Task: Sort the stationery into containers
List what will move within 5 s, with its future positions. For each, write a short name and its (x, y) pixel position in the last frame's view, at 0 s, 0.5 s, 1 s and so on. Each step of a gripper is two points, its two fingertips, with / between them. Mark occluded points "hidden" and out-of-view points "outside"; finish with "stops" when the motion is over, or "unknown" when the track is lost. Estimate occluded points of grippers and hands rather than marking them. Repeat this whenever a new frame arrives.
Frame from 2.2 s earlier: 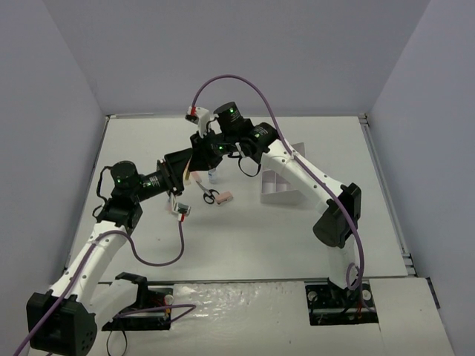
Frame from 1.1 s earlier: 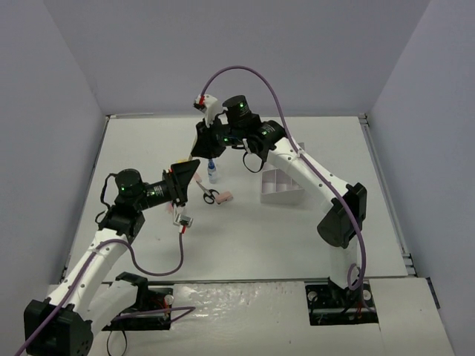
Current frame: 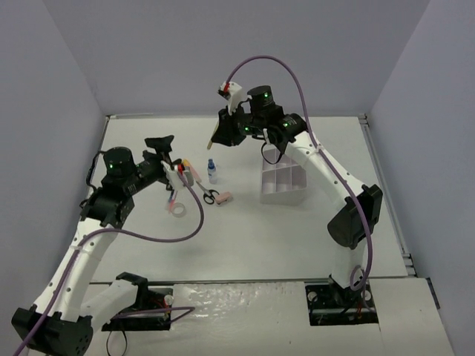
slim yellow pen: (215, 135) (212, 135) (202, 142) (201, 145) (200, 145) (199, 145) (194, 143) stops
robot's left gripper: (176, 139)/(182, 158) (195, 158)/(205, 174) (198, 155)/(206, 165) (197, 155)/(204, 162) (198, 154)/(203, 158) (202, 157)/(202, 158) (198, 153)/(199, 153) (195, 150)/(196, 151) (197, 157)/(198, 157) stops
robot's right gripper: (211, 139)/(212, 139) (210, 139)/(211, 138) (197, 149)/(198, 148) (197, 154)/(197, 153) (195, 155)/(196, 155) (195, 155)/(196, 154) (192, 157)/(197, 150) (200, 148)/(207, 138) (184, 117)/(190, 108) (180, 130)/(188, 121) (181, 131)/(188, 123)

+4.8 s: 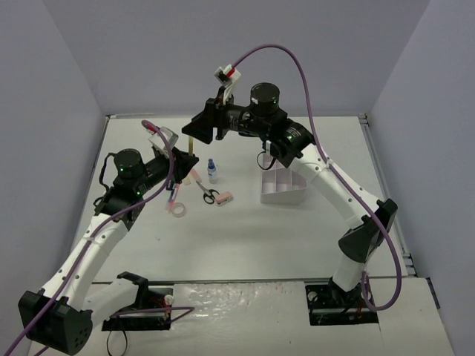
slim yellow pen: (191, 145) (191, 145) (191, 145) (191, 147) (193, 151) (194, 155) (193, 158) (193, 161) (176, 136) (168, 122) (173, 126)
robot's left gripper: (197, 157)/(198, 157) (197, 156)/(198, 156) (197, 155)/(198, 156) (199, 159)/(200, 159) (200, 161)/(201, 162) (198, 165)/(199, 166) (197, 169)/(199, 170) (195, 172)/(197, 172) (193, 153)/(194, 153) (180, 129)/(181, 130) (191, 143)/(192, 144)
robot's right gripper: (181, 130)/(188, 122) (180, 135)/(187, 128) (183, 132)/(184, 131) (182, 138)/(183, 137) (186, 142)/(188, 140) (188, 146)/(189, 145) (189, 151)/(191, 150) (187, 154)/(188, 153) (183, 136)/(187, 133) (198, 133)/(211, 120) (180, 140)/(190, 126)

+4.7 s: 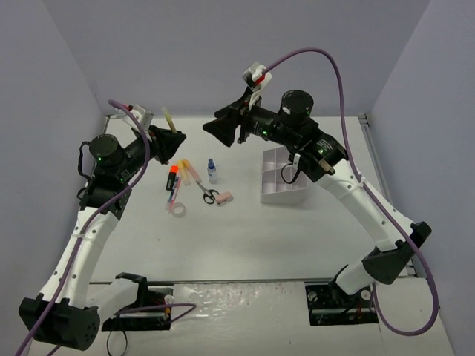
slim yellow pen: (170, 123) (176, 128) (181, 133) (186, 134) (226, 136) (266, 138) (303, 141) (296, 152) (297, 156) hidden hidden
robot's left gripper: (183, 133)/(184, 134) (192, 144)/(193, 145) (195, 147)/(195, 148) (194, 147)/(195, 148) (175, 147)/(196, 160) (164, 163)/(188, 173) (162, 161)/(186, 171) (160, 160)/(185, 170) (160, 159)/(184, 170) (159, 158)/(183, 168) (154, 164)/(178, 172)
robot's right gripper: (203, 126)/(211, 116) (174, 146)/(183, 132) (174, 139)/(179, 132) (176, 136)/(177, 135) (232, 122)/(233, 121) (305, 131)/(306, 131) (298, 132)/(299, 132) (294, 143)/(296, 144) (291, 147)/(296, 147) (288, 143)/(296, 144) (244, 141)/(254, 136)

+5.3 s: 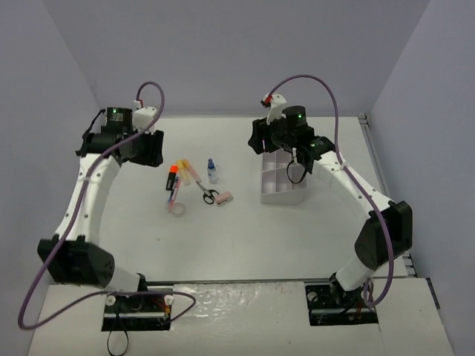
blue pen: (172, 192) (172, 192) (172, 192) (172, 192) (172, 192) (173, 192) (174, 163) (192, 138) (194, 138) (264, 116) (302, 135)
robot's left gripper: (150, 159)/(162, 161) (156, 203)/(166, 205) (165, 195)/(171, 197) (165, 193)/(171, 195) (169, 198)/(172, 199) (173, 200)/(173, 200) (173, 171)/(173, 172) (190, 147)/(191, 147) (196, 146)/(196, 146) (172, 147)/(192, 148) (151, 173)/(174, 177)
robot's right gripper: (248, 142)/(259, 138) (251, 146)/(261, 142) (253, 147)/(264, 143) (254, 146)/(265, 142) (261, 143)/(273, 139) (265, 141)/(276, 137) (256, 138)/(268, 134) (191, 130)/(204, 126) (188, 125)/(188, 125) (239, 110)/(240, 110) (305, 121)/(306, 121)

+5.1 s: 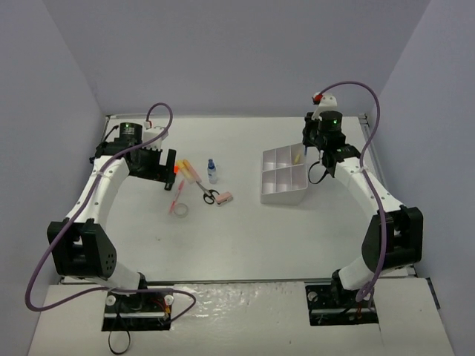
blue pen: (307, 138) (302, 142) (300, 155) (300, 155) (300, 155) (300, 155) (300, 155) hidden hidden (300, 155) (300, 155)
slim pink pen: (177, 197) (177, 197) (177, 197) (177, 197) (177, 197) (178, 197) (182, 187) (189, 159) (195, 150) (196, 149) (202, 144)
robot's left gripper: (151, 177)/(174, 181) (150, 182)/(173, 187) (154, 190)/(170, 195) (166, 193)/(177, 198) (175, 193)/(182, 196) (180, 196)/(180, 196) (182, 192)/(182, 192) (189, 160)/(189, 160) (198, 150)/(198, 150) (198, 149)/(198, 149) (191, 152)/(200, 153)
robot's right gripper: (304, 130)/(305, 130) (300, 125)/(301, 125) (289, 133)/(305, 133) (292, 120)/(311, 119) (296, 117)/(315, 116) (297, 118)/(317, 117) (289, 114)/(307, 112) (207, 135)/(223, 127) (191, 139)/(200, 138) (190, 137)/(193, 136) (194, 135)/(195, 135)

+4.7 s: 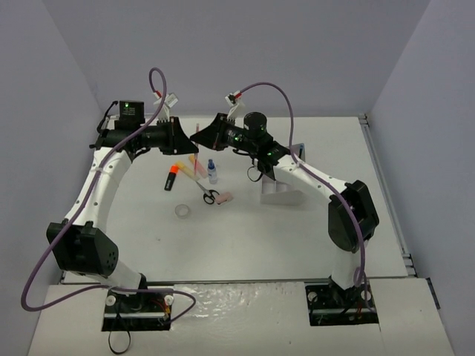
slim pink pen: (197, 149) (210, 140) (245, 141) (280, 146) (297, 150) (292, 154) stops
small blue-capped bottle: (212, 171) (212, 171) (212, 171) (212, 171) (212, 171) (212, 171) (212, 171) (212, 171) (212, 171) (213, 166) (237, 149)
robot's left gripper: (198, 150)/(198, 150) (186, 152)/(203, 154) (162, 160)/(183, 165) (146, 171)/(168, 175) (142, 174)/(165, 176) (139, 174)/(162, 176) (133, 175)/(156, 176) stops
robot's right gripper: (190, 138)/(190, 138) (207, 126)/(208, 126) (300, 102)/(301, 102) (303, 124)/(304, 124) (291, 133)/(304, 133) (245, 130)/(266, 120) (204, 173)/(221, 159) (204, 175)/(216, 165) (206, 173)/(211, 169) (206, 172)/(210, 168) (237, 127)/(243, 125)

